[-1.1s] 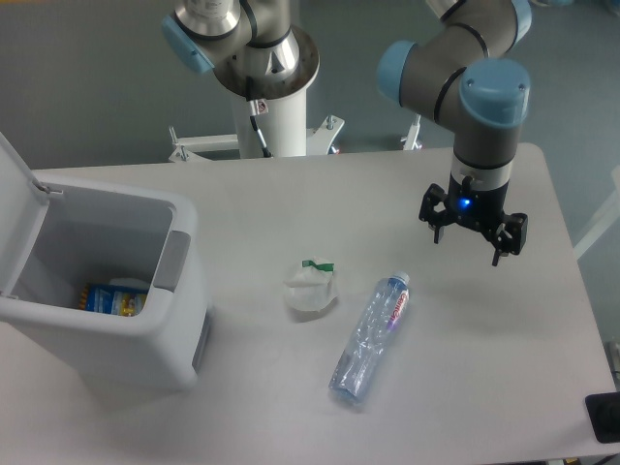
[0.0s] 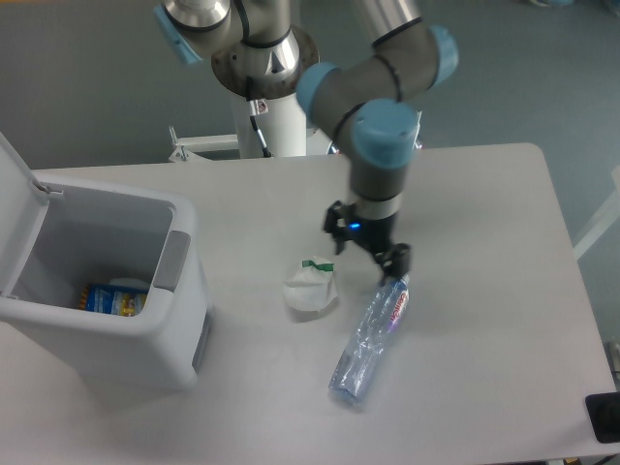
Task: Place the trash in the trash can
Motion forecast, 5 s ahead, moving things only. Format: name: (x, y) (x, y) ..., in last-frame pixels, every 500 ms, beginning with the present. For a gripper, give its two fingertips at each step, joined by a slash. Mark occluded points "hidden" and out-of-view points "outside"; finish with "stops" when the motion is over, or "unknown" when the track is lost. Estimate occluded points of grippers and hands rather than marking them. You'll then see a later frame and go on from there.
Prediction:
crumpled white wrapper with green mark: (310, 286) (310, 286) (315, 294) (328, 307) (318, 316) (274, 319) (183, 301) (132, 290) stops
gripper: (386, 279)/(344, 251) (331, 290)/(296, 259) (311, 290)/(311, 289) (318, 289)/(318, 289) (330, 334)/(330, 334) (255, 309)/(255, 309) (93, 239)/(81, 233) (127, 252)/(55, 215) (365, 340)/(295, 327) (426, 381)/(364, 375) (400, 393)/(345, 379)

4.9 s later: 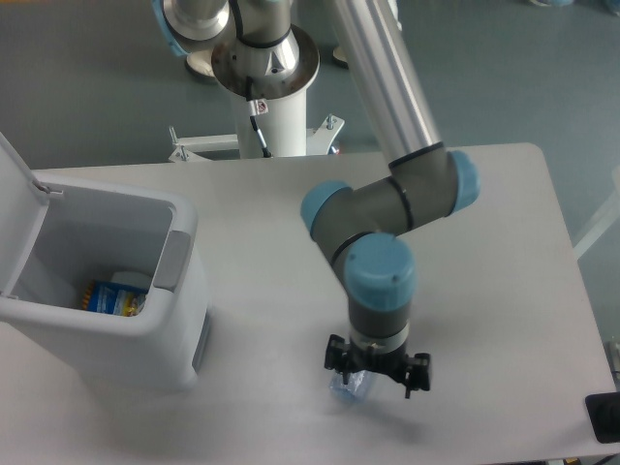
clear plastic bottle: (371, 338) (371, 338) (370, 338) (368, 339) (351, 334) (283, 310) (216, 286) (140, 259) (66, 238) (92, 268) (88, 264)
gripper: (410, 390)/(354, 377) (380, 390)/(328, 374) (367, 393)/(325, 379) (355, 389)/(333, 382) (365, 401)/(342, 395) (395, 425)/(367, 422) (353, 404)/(315, 395) (106, 248)/(65, 221) outside (58, 269)/outside (441, 282)/(370, 255)

